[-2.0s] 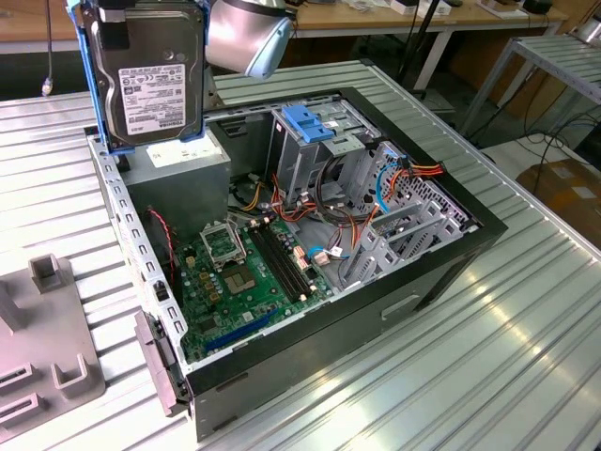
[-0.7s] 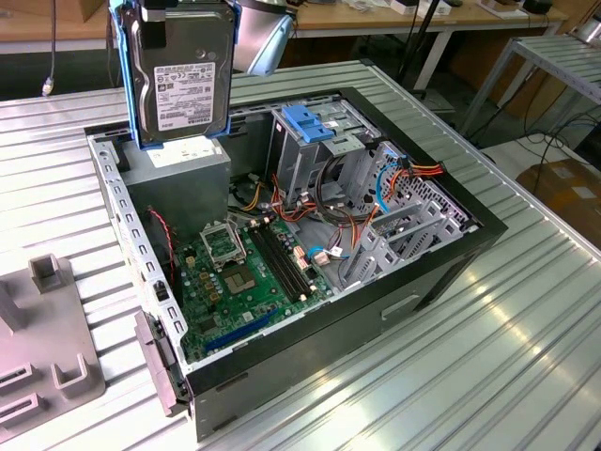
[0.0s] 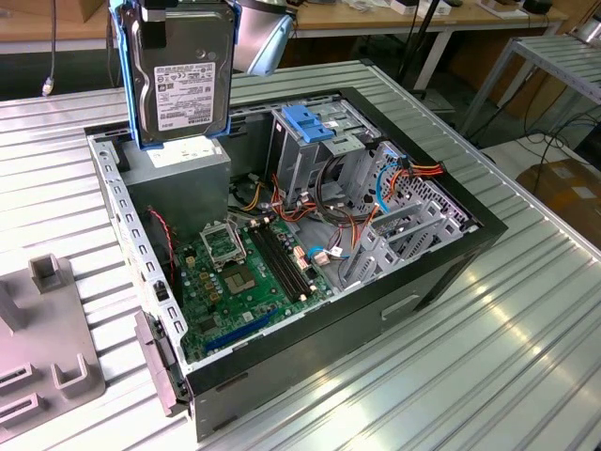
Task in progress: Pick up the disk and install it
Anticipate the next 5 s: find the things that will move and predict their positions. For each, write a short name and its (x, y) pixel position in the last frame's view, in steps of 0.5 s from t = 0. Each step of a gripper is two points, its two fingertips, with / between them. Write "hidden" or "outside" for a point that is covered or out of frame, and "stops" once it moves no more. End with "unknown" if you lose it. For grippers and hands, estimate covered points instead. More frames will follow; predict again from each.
hard disk in blue caddy: (178, 69) (187, 68) (195, 69) (206, 74) (208, 75) (208, 75) (209, 77) (211, 78) (212, 80) (214, 83) (219, 85)
gripper: (148, 32)/(158, 47) (148, 32)/(158, 47) (168, 33)/(179, 47) (178, 39)/(189, 54) (178, 39)/(189, 54) (178, 39)/(189, 54) (179, 40)/(190, 55) (180, 41)/(191, 56) (181, 44)/(193, 59) (183, 46)/(194, 61) (185, 48)/(196, 64)

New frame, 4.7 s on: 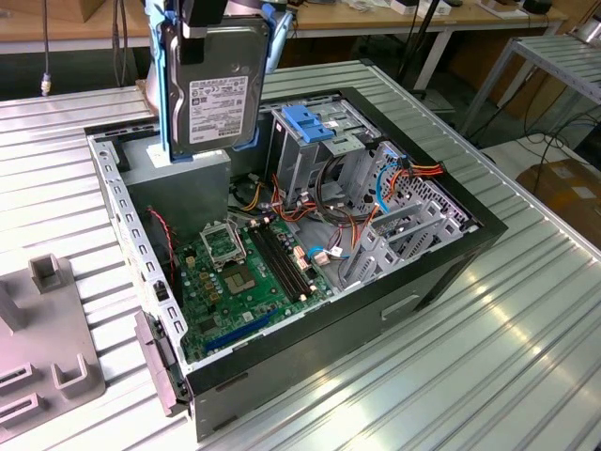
hard disk in blue caddy: (214, 84) (222, 86) (229, 89) (237, 92) (247, 95) (255, 100) (262, 107) (271, 114) (282, 120) (293, 126) (303, 132)
gripper: (184, 47)/(195, 62) (186, 49)/(197, 65) (189, 53)/(201, 69) (200, 55)/(212, 70) (222, 56)/(235, 71) (227, 62)/(240, 78) (234, 69)/(247, 85) (242, 77)/(255, 94) (255, 87)/(269, 104) (271, 90)/(286, 106) (283, 94)/(298, 111)

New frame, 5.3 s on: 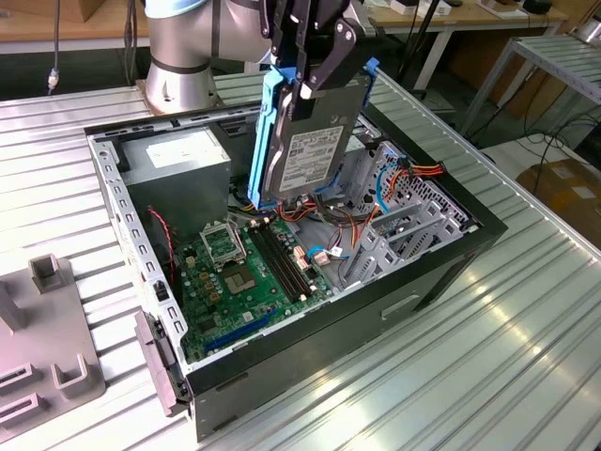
hard disk in blue caddy: (310, 135) (316, 140) (323, 145) (329, 150) (337, 154) (351, 155) (364, 155) (374, 156) (380, 161) (393, 161) (408, 160)
gripper: (287, 98)/(302, 115) (294, 105)/(310, 123) (302, 113)/(319, 131) (305, 114)/(322, 132) (315, 116)/(332, 135) (337, 118)/(354, 136) (350, 118)/(367, 136) (358, 118)/(376, 135) (362, 121)/(380, 139) (383, 127)/(402, 145) (401, 125)/(420, 143)

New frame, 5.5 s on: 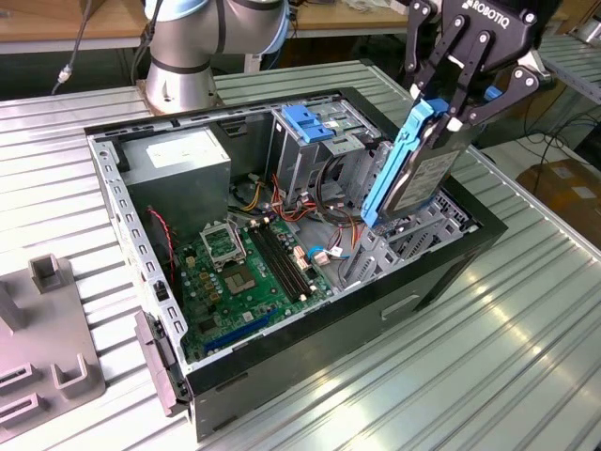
hard disk in blue caddy: (424, 160) (425, 159) (427, 159) (429, 159) (432, 161) (434, 163) (434, 168) (430, 175) (430, 176) (430, 178) (428, 182)
gripper: (418, 124)/(436, 141) (422, 124)/(441, 140) (423, 123)/(442, 140) (423, 123)/(442, 140) (424, 123)/(443, 140) (430, 125)/(449, 141) (429, 132)/(446, 148) (425, 140)/(442, 156) (425, 142)/(442, 158) (426, 143)/(443, 159) (424, 147)/(440, 164)

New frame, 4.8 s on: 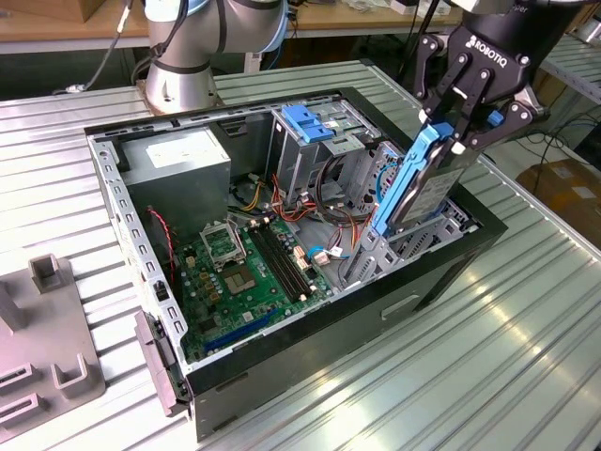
hard disk in blue caddy: (430, 179) (426, 186) (422, 194) (417, 203) (413, 210) (409, 217) (404, 224) (400, 231) (396, 238) stops
gripper: (425, 144)/(442, 161) (420, 153)/(437, 170) (415, 162)/(431, 178) (411, 170)/(426, 186) (407, 178)/(422, 194) (402, 185)/(417, 201) (392, 204)/(405, 220) (396, 208)/(402, 216) stops

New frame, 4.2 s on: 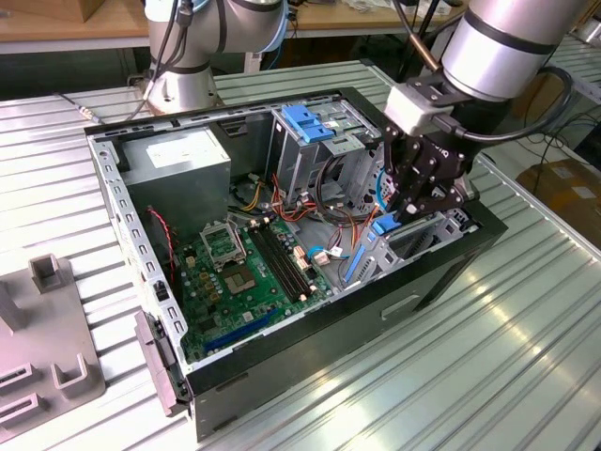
gripper: (396, 207)/(403, 215) (397, 206)/(404, 214) (397, 205)/(404, 213) (402, 204)/(409, 211) (410, 200)/(417, 208) (418, 197)/(425, 205) (421, 196)/(428, 203) (424, 193)/(432, 200) (426, 192)/(434, 199) (431, 187)/(440, 194) (435, 182)/(444, 189)

